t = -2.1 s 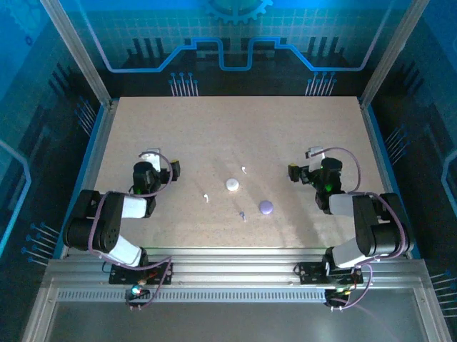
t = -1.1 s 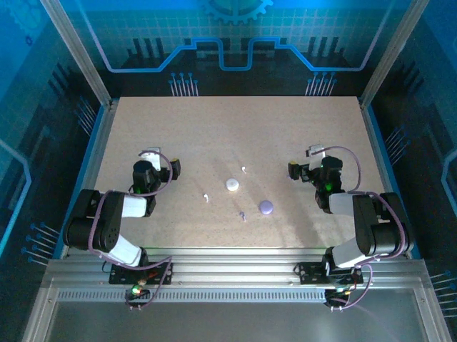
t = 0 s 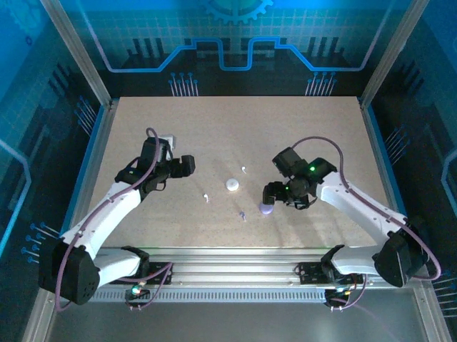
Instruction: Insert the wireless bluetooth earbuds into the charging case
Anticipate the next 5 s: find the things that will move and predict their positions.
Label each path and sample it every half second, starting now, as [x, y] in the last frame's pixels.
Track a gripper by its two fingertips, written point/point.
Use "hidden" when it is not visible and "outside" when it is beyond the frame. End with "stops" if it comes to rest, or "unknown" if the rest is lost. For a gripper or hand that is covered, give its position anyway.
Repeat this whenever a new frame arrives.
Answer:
purple charging case: [266, 207] [266, 207] [266, 207] [266, 207] [266, 207] [265, 203] [257, 186] [248, 169] [243, 164] [239, 166] [239, 168]
robot's left gripper: [168, 163]/[190, 162] [166, 172]/[188, 170] [165, 170]/[188, 168] [166, 168]/[189, 167] [166, 169]/[189, 167] [172, 167]/[192, 166] [209, 172]/[220, 182] [229, 172]/[237, 187] [233, 165]/[241, 179] [234, 164]/[242, 174] [234, 169]/[237, 173]
robot's right gripper: [269, 201]/[291, 204] [262, 207]/[281, 216] [256, 204]/[273, 213] [255, 203]/[271, 212] [258, 206]/[271, 214] [262, 201]/[272, 206] [255, 167]/[263, 171] [243, 158]/[249, 161] [236, 167]/[242, 169] [232, 169]/[238, 171] [231, 170]/[243, 171]

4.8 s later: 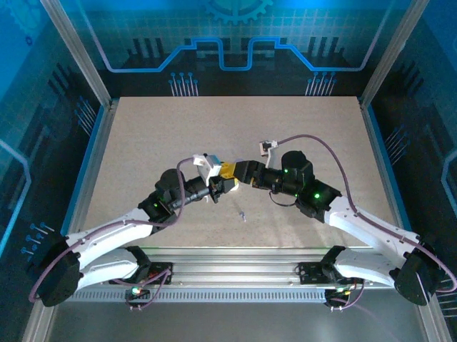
purple charging case: [238, 166] [241, 171] [244, 177] [247, 182] [247, 188] [247, 194] [244, 197] [242, 196] [244, 195] [247, 194] [250, 195]
robot's left gripper: [235, 167]/[239, 172] [235, 172]/[238, 176] [243, 179]/[244, 184] [244, 183]/[246, 188] [243, 180]/[247, 194] [240, 186]/[243, 201] [240, 192]/[242, 206] [242, 194]/[243, 205] [244, 196]/[245, 201] [248, 194]/[248, 200] [249, 195]/[249, 204]
robot's right gripper: [231, 168]/[238, 170] [244, 172]/[257, 161] [257, 189]/[261, 170] [251, 191]/[251, 177] [253, 188]/[252, 183] [252, 196]/[252, 192] [249, 196]/[248, 192] [246, 197]/[246, 193] [248, 200]/[247, 190] [254, 199]/[253, 189] [253, 197]/[253, 194]

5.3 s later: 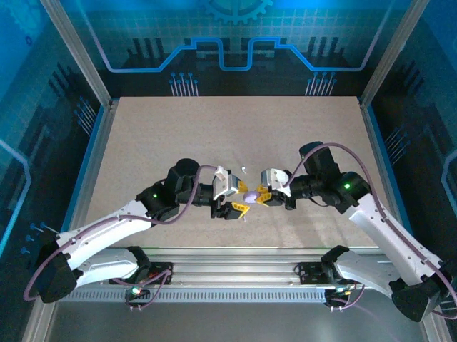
purple charging case: [251, 197] [249, 200] [248, 201] [248, 199] [248, 197] [250, 195] [236, 185] [220, 183] [204, 180] stops
robot's left gripper: [248, 191]/[249, 208] [248, 195]/[249, 209] [249, 200]/[249, 206] [248, 200]/[249, 205] [248, 197]/[249, 202] [248, 198]/[249, 204] [235, 187]/[237, 192] [208, 181]/[211, 184] [203, 184]/[207, 187] stops
robot's right gripper: [258, 197]/[258, 194] [255, 202]/[254, 199] [255, 201]/[254, 199] [254, 203]/[254, 191] [254, 199]/[254, 190] [257, 184]/[259, 174] [261, 182]/[266, 173] [256, 197]/[264, 195] [239, 208]/[247, 205] [238, 213]/[247, 209] [239, 215]/[247, 212]

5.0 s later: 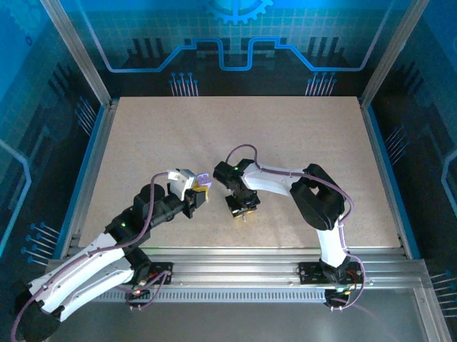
purple charging case: [204, 181] [204, 181] [206, 182] [218, 181] [234, 180] [244, 179] [245, 179] stops
robot's left gripper: [203, 185]/[207, 187] [203, 185]/[207, 187] [205, 186]/[209, 189] [217, 186]/[221, 189] [240, 185]/[243, 188] [245, 183]/[247, 186] [245, 182]/[248, 186] [244, 181]/[247, 185] [245, 181]/[247, 185] stops
robot's right gripper: [239, 215]/[247, 212] [241, 215]/[246, 213] [242, 215]/[246, 213] [248, 188]/[252, 187] [255, 173]/[259, 172] [249, 170]/[253, 169] [246, 173]/[250, 172] [245, 176]/[249, 174] [246, 172]/[250, 171] [245, 167]/[248, 166] [245, 167]/[248, 166]

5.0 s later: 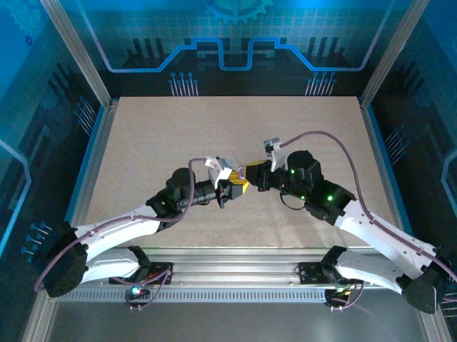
robot's right gripper: [245, 167]/[248, 166] [244, 168]/[247, 167] [244, 169]/[247, 168] [243, 171]/[247, 169] [242, 173]/[246, 171] [241, 174]/[247, 170] [246, 170]/[254, 165] [256, 174]/[264, 171] [270, 168]/[278, 168] [279, 170]/[287, 168] [284, 178]/[290, 174]

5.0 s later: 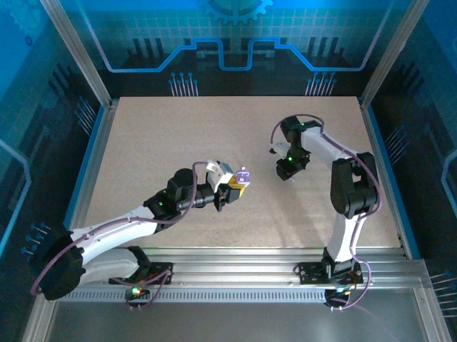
purple charging case: [243, 178] [243, 178] [243, 178] [243, 178] [243, 179] [244, 179] [247, 180] [253, 182] [257, 179] [261, 175] [261, 174]
purple earbud: [243, 180] [243, 180] [243, 180] [243, 180] [243, 180] [244, 181] [247, 182] [253, 183] [257, 180] [260, 177] [261, 175]
purple earbud: [291, 177] [291, 177] [291, 177] [291, 178] hidden hidden hidden hidden hidden [274, 176] [272, 177]
robot's left gripper: [242, 182]/[244, 186] [242, 182]/[244, 186] [241, 182]/[244, 186] [241, 182]/[244, 186] [241, 182]/[244, 185] [242, 182]/[244, 186] [245, 185]/[248, 188] [252, 185]/[254, 189] [258, 182]/[260, 186] [260, 178]/[263, 182] [261, 177]/[263, 181]
robot's right gripper: [284, 178]/[290, 174] [284, 178]/[290, 174] [284, 178]/[291, 173] [286, 179]/[293, 174] [287, 180]/[292, 177] [289, 179]/[292, 176] [288, 176]/[292, 174] [283, 173]/[287, 172] [277, 169]/[281, 169] [274, 173]/[277, 173] [269, 170]/[272, 171]

